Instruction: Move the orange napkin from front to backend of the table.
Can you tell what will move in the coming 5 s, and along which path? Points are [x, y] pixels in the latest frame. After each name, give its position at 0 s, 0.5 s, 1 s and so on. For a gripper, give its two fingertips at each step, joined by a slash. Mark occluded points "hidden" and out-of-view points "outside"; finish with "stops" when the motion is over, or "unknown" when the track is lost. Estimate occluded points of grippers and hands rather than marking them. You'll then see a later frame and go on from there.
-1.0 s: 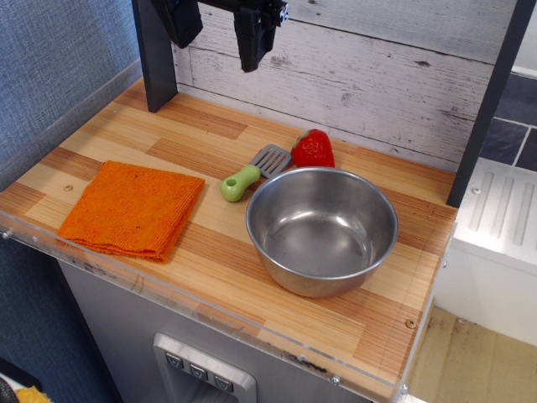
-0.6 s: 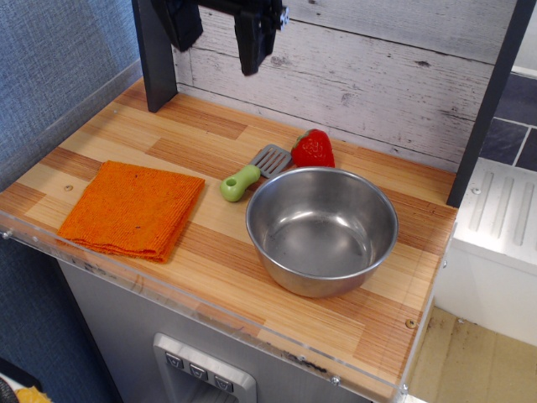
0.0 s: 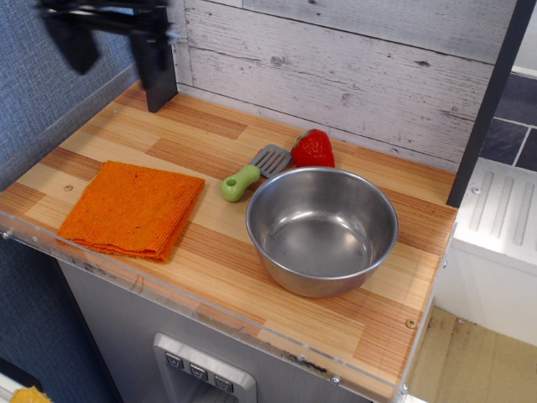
orange napkin: [133, 209] [133, 209] [133, 209] [132, 209] [138, 198] [155, 171] [187, 140] [205, 130] [211, 133] stops
black robot gripper: [84, 72]/[148, 89] [78, 134]/[136, 151] [91, 184]/[146, 201] [89, 203]/[140, 220] [95, 203]/[144, 220] [114, 174]/[161, 191] [150, 142]/[194, 157] [170, 123]/[215, 136] [177, 111]/[224, 122] [175, 60]/[226, 69] [161, 39]/[216, 48]

